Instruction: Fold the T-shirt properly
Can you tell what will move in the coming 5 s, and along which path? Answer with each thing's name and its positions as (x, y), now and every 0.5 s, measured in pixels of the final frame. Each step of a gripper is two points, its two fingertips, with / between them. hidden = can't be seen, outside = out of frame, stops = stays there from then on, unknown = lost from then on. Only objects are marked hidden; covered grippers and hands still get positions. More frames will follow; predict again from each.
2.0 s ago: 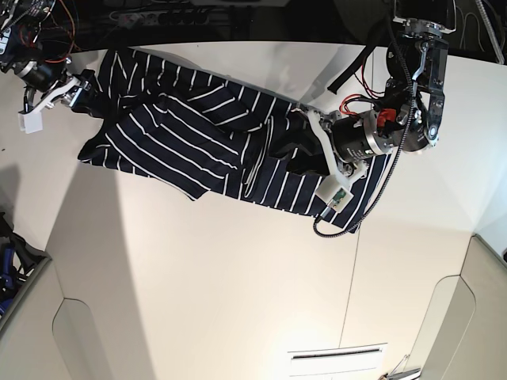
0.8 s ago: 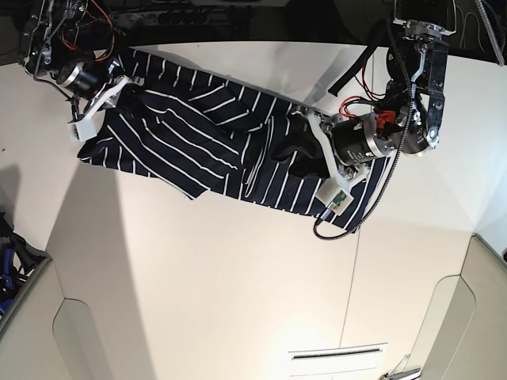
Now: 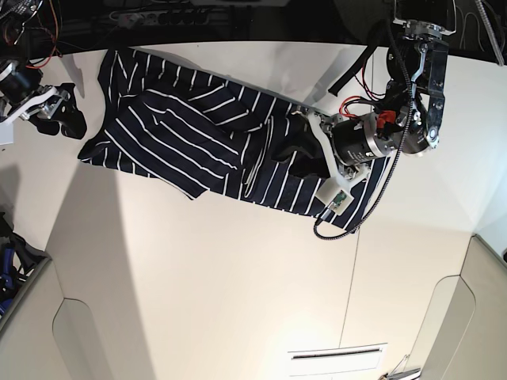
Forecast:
navy striped T-shirt: (224, 142) (224, 142) (224, 143) (224, 145) (225, 150) (199, 170) (173, 190) (209, 190) (225, 187) stops
robot's left gripper: (286, 170)/(269, 153) (286, 170)/(269, 153) (286, 170)/(269, 153) (318, 195)/(299, 181) (357, 204)/(336, 193) (368, 181)/(347, 171) (348, 148)/(328, 140) (310, 135)/(291, 124) (306, 133)/(287, 122) (325, 139)/(316, 134) (310, 155)/(306, 152)
robot's right gripper: (78, 138)/(57, 133) (104, 116)/(87, 109) (142, 123)/(125, 118) (145, 129)/(136, 128) (130, 142)/(127, 141) (36, 188)/(34, 188) (87, 236)/(85, 236) (205, 219)/(202, 220) (278, 174)/(258, 200) (272, 200)/(264, 210) (200, 290)/(200, 290)

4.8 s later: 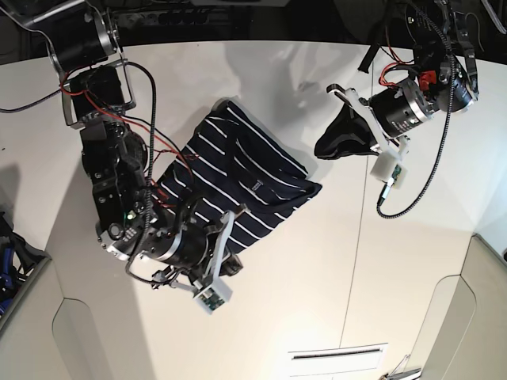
navy striped T-shirt: (227, 187) (227, 187) (230, 187) (250, 186) (254, 181) (258, 180) (262, 180) (266, 180) (268, 184) stops
robot's left gripper: (316, 150)/(312, 148) (247, 139)/(243, 136) (238, 142)/(234, 140) (307, 172)/(303, 171) (319, 201)/(315, 200) (308, 151)/(304, 150) (307, 160)/(304, 159) (309, 188)/(306, 187) (312, 209)/(308, 209) (324, 219)/(320, 218) (358, 174)/(354, 173)
robot's right gripper: (235, 264)/(235, 265) (195, 285)/(195, 285) (199, 249)/(199, 249) (201, 205)/(200, 205) (194, 199)/(194, 199) (170, 245)/(170, 245) (191, 204)/(191, 204) (206, 160)/(205, 160) (222, 159)/(222, 159) (212, 163)/(211, 163) (169, 151)/(169, 151)

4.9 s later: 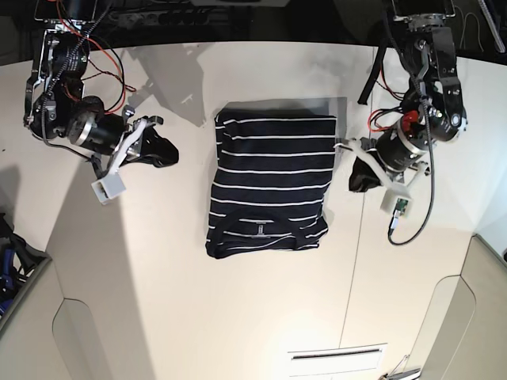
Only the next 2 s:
robot's left gripper: (345, 192)/(341, 191) (392, 116)/(388, 115) (389, 17)/(385, 16) outside outside
robot's right gripper: (175, 163)/(175, 163) (153, 96)/(153, 96) (160, 15)/(160, 15) outside outside

